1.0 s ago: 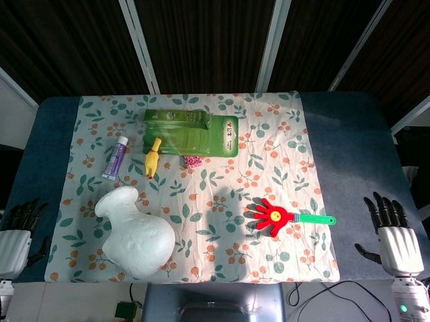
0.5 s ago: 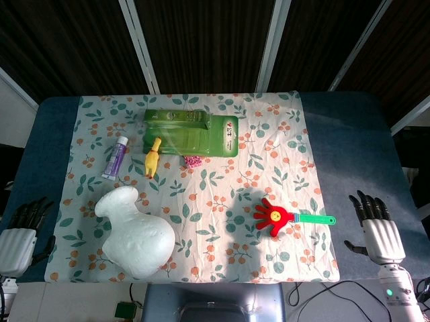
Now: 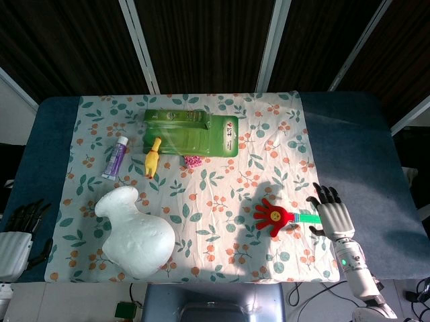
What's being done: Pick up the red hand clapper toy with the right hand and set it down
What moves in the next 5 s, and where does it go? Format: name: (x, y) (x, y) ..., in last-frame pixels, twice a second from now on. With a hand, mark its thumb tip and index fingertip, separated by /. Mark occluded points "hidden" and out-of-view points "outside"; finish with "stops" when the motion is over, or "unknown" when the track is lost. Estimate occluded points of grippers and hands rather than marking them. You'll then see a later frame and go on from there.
red hand clapper toy: (289, 217) (289, 217) (289, 219) (286, 216) (283, 213) (281, 207) (278, 204) (277, 208) (286, 201) (289, 198) (285, 208)
right robot hand: (310, 227)/(307, 200) (298, 225)/(298, 209) (298, 225)/(299, 213) (297, 221)/(297, 211) (294, 219)/(295, 210) (292, 214)/(292, 204) (289, 210)/(288, 200) (289, 210)/(286, 201) (298, 205)/(295, 195) (301, 203)/(298, 193) (298, 211)/(296, 202)

